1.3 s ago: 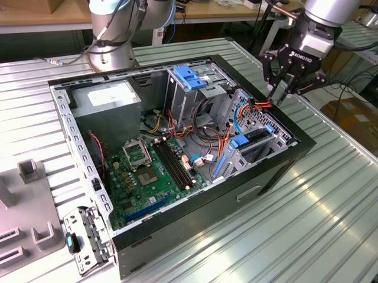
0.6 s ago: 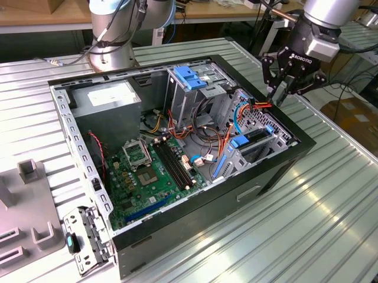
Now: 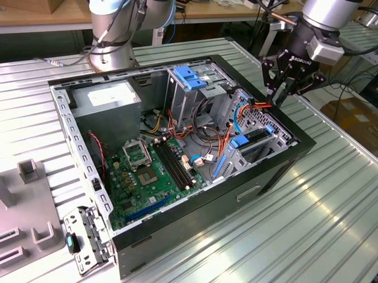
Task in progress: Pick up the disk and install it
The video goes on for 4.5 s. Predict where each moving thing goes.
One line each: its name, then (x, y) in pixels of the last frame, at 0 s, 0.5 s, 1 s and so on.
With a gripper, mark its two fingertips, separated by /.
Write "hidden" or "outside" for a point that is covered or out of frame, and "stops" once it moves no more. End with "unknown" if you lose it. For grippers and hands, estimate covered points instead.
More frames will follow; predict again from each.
black connector with red and orange wires: (273, 105) (273, 105) (272, 105) (272, 104) (273, 102) (273, 100) (270, 102) (266, 104) (262, 106) (258, 108)
gripper: (269, 100)/(278, 103) (268, 101)/(277, 103) (268, 102)/(277, 103) (272, 101)/(275, 101) (274, 98)/(277, 99) (273, 98)/(276, 99) (272, 99)/(275, 100) (267, 102)/(270, 103) (259, 104)/(262, 105) (257, 105)/(260, 106)

